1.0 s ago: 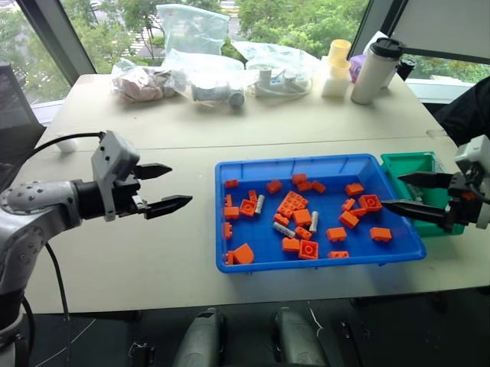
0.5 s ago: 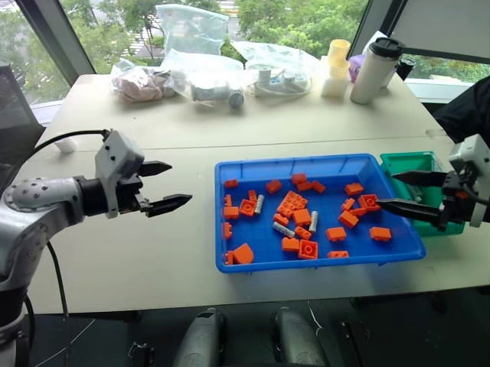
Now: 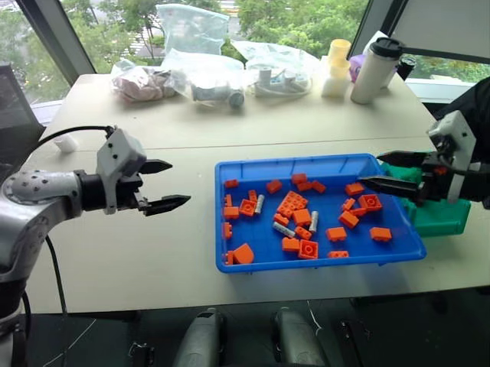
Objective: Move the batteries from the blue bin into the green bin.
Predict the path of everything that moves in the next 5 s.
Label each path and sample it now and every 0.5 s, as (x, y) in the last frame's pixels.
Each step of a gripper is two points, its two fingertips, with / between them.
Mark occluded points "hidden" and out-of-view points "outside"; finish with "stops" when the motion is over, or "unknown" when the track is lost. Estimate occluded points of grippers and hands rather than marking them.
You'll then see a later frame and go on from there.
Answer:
gray battery: (260, 203) (260, 203) (257, 203) (257, 203) (309, 171) (374, 131) (430, 162) (412, 188) stops
left gripper: (173, 166)/(191, 197) (185, 178)/(193, 217) (188, 180)/(198, 220) (186, 178)/(198, 216) (206, 168)/(218, 205) (231, 155)/(243, 191) (245, 153)/(257, 188) (242, 152)/(255, 188) (229, 161)/(238, 201) (226, 185)/(233, 226) (228, 183)/(234, 224)
right gripper: (376, 158)/(357, 180) (277, 192)/(272, 224) (257, 194)/(254, 223) (255, 192)/(252, 219) (309, 161)/(298, 181) (377, 123)/(356, 137) (436, 158)/(416, 160) (439, 150)/(409, 158) (308, 200)/(299, 232) (279, 219)/(269, 247) (279, 220)/(266, 239)

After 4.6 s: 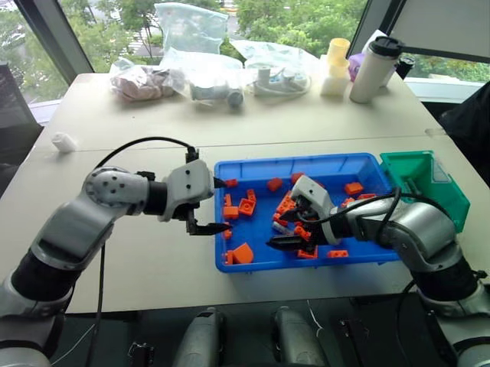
gray battery: (284, 229) (282, 230) (280, 231) (335, 181) (391, 167) (418, 193) (420, 198) hidden hidden hidden (417, 197)
gray battery: hidden hidden hidden (322, 224) (319, 223) (315, 222) (315, 222) (317, 222) (320, 215) (346, 185) (405, 179)
left gripper: (227, 185)/(234, 226) (228, 183)/(234, 224) (228, 181)/(235, 221) (249, 154)/(260, 194) (267, 141)/(279, 180) (266, 151)/(275, 190) (245, 168)/(250, 208) (249, 180)/(252, 222) (248, 178)/(251, 220) (248, 170)/(253, 210) (259, 153)/(269, 190)
right gripper: (279, 218)/(265, 242) (279, 221)/(267, 238) (280, 223)/(268, 234) (334, 172)/(323, 177) (400, 143)/(383, 152) (424, 152)/(400, 170) (356, 164)/(335, 189) (327, 200)/(318, 232) (322, 199)/(315, 225) (351, 175)/(340, 193) (419, 167)/(399, 181)

